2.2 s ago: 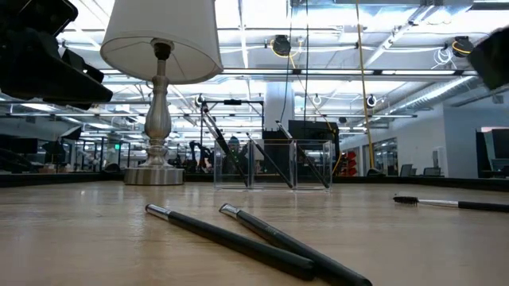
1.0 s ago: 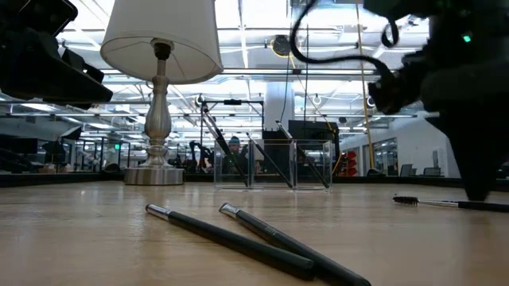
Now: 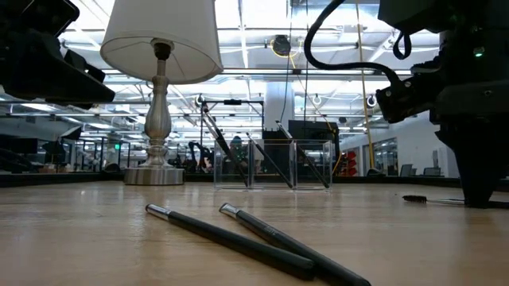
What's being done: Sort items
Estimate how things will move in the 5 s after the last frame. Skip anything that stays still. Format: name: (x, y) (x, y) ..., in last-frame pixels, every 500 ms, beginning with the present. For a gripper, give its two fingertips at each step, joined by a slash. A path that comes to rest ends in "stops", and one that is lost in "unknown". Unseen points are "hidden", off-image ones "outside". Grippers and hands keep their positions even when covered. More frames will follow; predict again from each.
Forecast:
black spoolie brush: (460, 203) (422, 155) (360, 127) (299, 99) (262, 92) (264, 114) (266, 127) (269, 140) (270, 146) (269, 153) (268, 156)
robot's left gripper: (111, 97)/(107, 96) (112, 98)/(109, 97) (112, 98)/(109, 97) (111, 102)/(108, 101) (118, 104)/(115, 104) (117, 105)/(114, 104) (117, 105)/(114, 104) (117, 104)/(115, 104) (119, 105)/(117, 104) (119, 105)/(116, 105) (117, 111)/(115, 110)
robot's right gripper: (496, 243)/(496, 243) (395, 158)/(395, 158) outside (266, 27)/(266, 27) (260, 83)/(260, 83) (261, 100)/(261, 100) (263, 114)/(263, 114) (267, 127)/(267, 127) (266, 135)/(266, 135) (265, 135)/(267, 136) (254, 68)/(257, 70)

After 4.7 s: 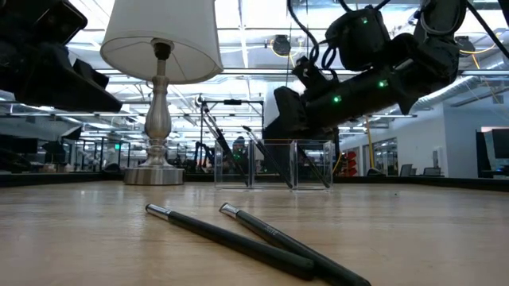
robot's left gripper: (118, 108)/(116, 107) (117, 111)/(115, 110) (115, 114)/(112, 113) (122, 117)/(120, 117) (100, 114)/(97, 113) (77, 113)/(72, 112) (65, 100)/(60, 99) (62, 98)/(56, 97) (46, 96)/(40, 94) stops
robot's right gripper: (264, 133)/(267, 133) outside (311, 126)/(311, 126) (265, 160)/(266, 160) (277, 151)/(277, 151) (237, 113)/(237, 113) (179, 15)/(180, 15) (168, 95)/(168, 95) (243, 178)/(246, 179) (218, 211)/(250, 218) outside

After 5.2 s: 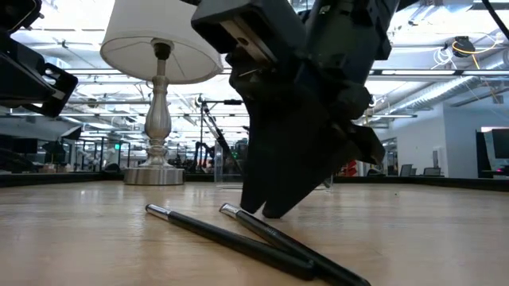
black short-tipped makeup brush: (232, 241) (232, 241) (232, 241) (142, 254) hidden hidden hidden hidden hidden hidden hidden
black angled makeup brush: (294, 247) (294, 247) (294, 247) (296, 248) (307, 248) (364, 234) (383, 226) stops
robot's left gripper: (45, 96)/(39, 94) (45, 96)/(39, 94) (46, 99)/(40, 97) (48, 102)/(42, 100) (50, 101)/(44, 99) (50, 102)/(44, 100) (49, 105)/(44, 104) stops
robot's right gripper: outside (326, 253)/(330, 251) (204, 155)/(204, 155) (181, 223)/(181, 223) (255, 269)/(255, 269) outside (255, 183)/(255, 183) (305, 91)/(305, 91) (309, 130)/(327, 147) (310, 201)/(334, 209) (360, 272)/(374, 264)

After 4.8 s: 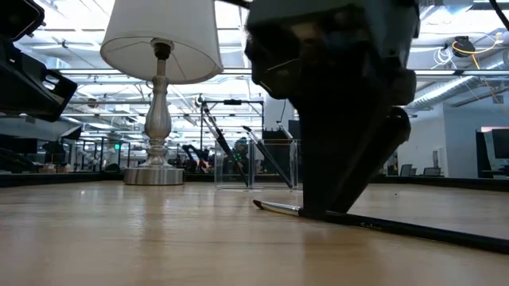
black angled makeup brush: (383, 226) (383, 226) (387, 224) (384, 220) (319, 115) (233, 56) (243, 42) (256, 32) (258, 24) (253, 20) (251, 18)
robot's left gripper: (51, 108)/(46, 106) (52, 108)/(47, 106) (52, 108)/(47, 106) (53, 108)/(47, 106) (54, 109)/(49, 108) (36, 86)/(30, 84) (105, 39)/(102, 38) outside outside outside outside
robot's right gripper: (341, 271)/(358, 264) (356, 275)/(367, 267) outside outside (294, 131)/(294, 131) (207, 28)/(207, 28) (219, 18)/(219, 18) outside outside outside outside

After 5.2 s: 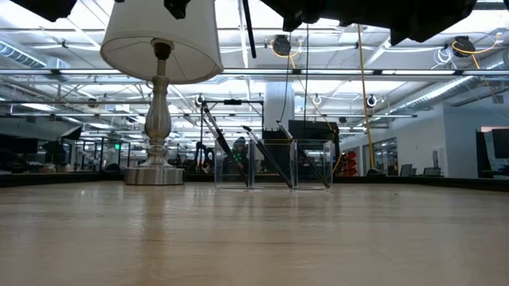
black angled makeup brush: (249, 19) (249, 21) (249, 21) (247, 26) (216, 22) (160, 24) (142, 44) (148, 52) (165, 42) (185, 51) (215, 71)
robot's left gripper: outside outside outside outside outside outside (135, 18)/(135, 17) (143, 27)/(143, 26) (159, 22)/(158, 21) (179, 27)/(178, 26) (210, 43)/(210, 42)
robot's right gripper: outside outside outside outside outside outside/(237, 1) outside/(237, 8) (240, 2)/(238, 13) outside outside outside

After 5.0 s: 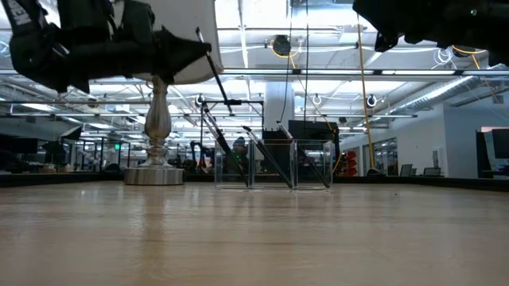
black angled makeup brush: (215, 71) (220, 98) (224, 98) (226, 104) (229, 112) (231, 120) (236, 124) (240, 129) (239, 131) (239, 136) (243, 145)
robot's left gripper: (210, 43)/(210, 42) (218, 73)/(218, 73) (218, 72)/(218, 72) (230, 76)/(230, 75) (231, 95)/(231, 95) (231, 97)/(231, 97) (232, 97)/(232, 97) (243, 109)/(244, 109) (250, 102)/(251, 102) (241, 115)/(242, 115) (243, 120)/(250, 120)
robot's right gripper: outside (355, 3)/(355, 3) (355, 4)/(355, 4) (355, 6)/(355, 6) (355, 7)/(355, 7) (355, 5)/(355, 5) (355, 2)/(355, 2) (355, 1)/(355, 1) outside stops

